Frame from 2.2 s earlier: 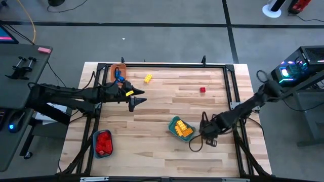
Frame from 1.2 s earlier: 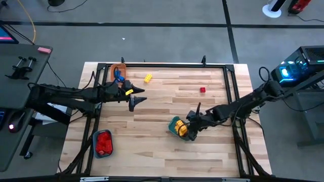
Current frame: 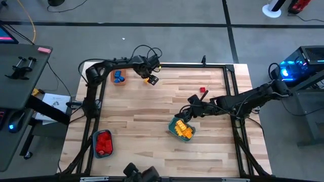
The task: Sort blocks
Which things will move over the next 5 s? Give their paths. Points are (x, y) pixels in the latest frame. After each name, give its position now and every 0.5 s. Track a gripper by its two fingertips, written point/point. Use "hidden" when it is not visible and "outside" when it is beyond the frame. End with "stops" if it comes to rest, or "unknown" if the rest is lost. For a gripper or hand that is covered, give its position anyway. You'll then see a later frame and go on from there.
yellow block: (148, 78) (153, 81) (157, 84) (169, 106) (178, 124) (180, 125) stops
red block: (202, 90) (202, 90) (202, 90) hidden hidden hidden (202, 90) (202, 90) (200, 90) (181, 87) (161, 84)
robot's left gripper: (145, 76)/(150, 80) (144, 79)/(150, 83) (152, 85)/(153, 87) (174, 119)/(173, 122) (181, 124)/(181, 131) (169, 100)/(169, 108) (149, 89)/(151, 95) (147, 93)/(150, 99) (149, 96)/(151, 101) (136, 79)/(136, 86) (150, 92)/(152, 100)
robot's right gripper: (178, 114)/(182, 111) (178, 113)/(182, 110) (175, 112)/(179, 108) (190, 90)/(192, 86) (188, 92)/(190, 88) (193, 84)/(197, 84) (202, 84)/(208, 83) (200, 90)/(206, 89) (202, 92)/(202, 92) (188, 82)/(188, 82) (162, 82)/(162, 82)

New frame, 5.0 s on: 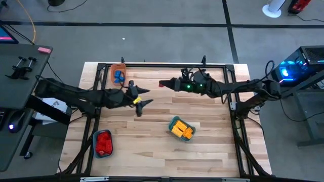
red block: (161, 84) (162, 77) (155, 76) (149, 75) (147, 76) (128, 103) (106, 135) hidden hidden (103, 143) (103, 143)
robot's left gripper: (150, 92)/(152, 100) (150, 80)/(156, 88) (149, 77)/(155, 85) (148, 71)/(155, 80) (149, 73)/(153, 77) (141, 70)/(142, 72) (122, 125)/(122, 126) (99, 149)/(101, 150) (98, 146)/(102, 152) (89, 136)/(90, 138) (91, 139)/(91, 139)
robot's right gripper: (162, 82)/(162, 82) (166, 73)/(166, 73) (152, 76)/(152, 76) (150, 73)/(150, 73) (148, 77)/(148, 77) (157, 62)/(158, 62) (168, 62)/(170, 61) (168, 66)/(170, 64) stops

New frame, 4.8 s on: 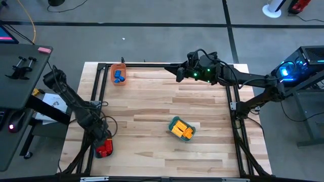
red block: (103, 143) (104, 144) (111, 146) (111, 146) (117, 146) (123, 145) stops
blue bin of red blocks: (103, 144) (104, 145) (111, 147) (111, 147) (117, 146) (123, 146) stops
robot's left gripper: (90, 140)/(90, 140) (93, 139)/(93, 139) (102, 142)/(102, 142) (94, 147)/(94, 147) (101, 150)/(101, 150) (110, 145)/(110, 145) (112, 146)/(112, 146) (120, 126)/(120, 126) (135, 98)/(135, 98) (130, 98)/(130, 98) (130, 101)/(130, 101)
robot's right gripper: (168, 66)/(170, 65) (168, 66)/(170, 65) (168, 66)/(170, 65) (168, 68)/(170, 66) (168, 68)/(170, 67) (168, 68)/(170, 67) (168, 80)/(170, 78) (187, 116)/(187, 115) (181, 108)/(181, 108) (180, 105)/(180, 105) (183, 116)/(183, 116)

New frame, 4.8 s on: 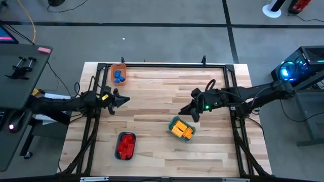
robot's left gripper: (130, 99)/(130, 99) (130, 101)/(130, 101) (130, 101)/(130, 101) (130, 103)/(130, 103) (128, 102)/(128, 102) (128, 102)/(128, 102) (128, 103)/(128, 103) (127, 111)/(127, 111) stops
robot's right gripper: (180, 110)/(180, 110) (192, 108)/(192, 108) (203, 102)/(203, 102) (202, 106)/(202, 106) stops

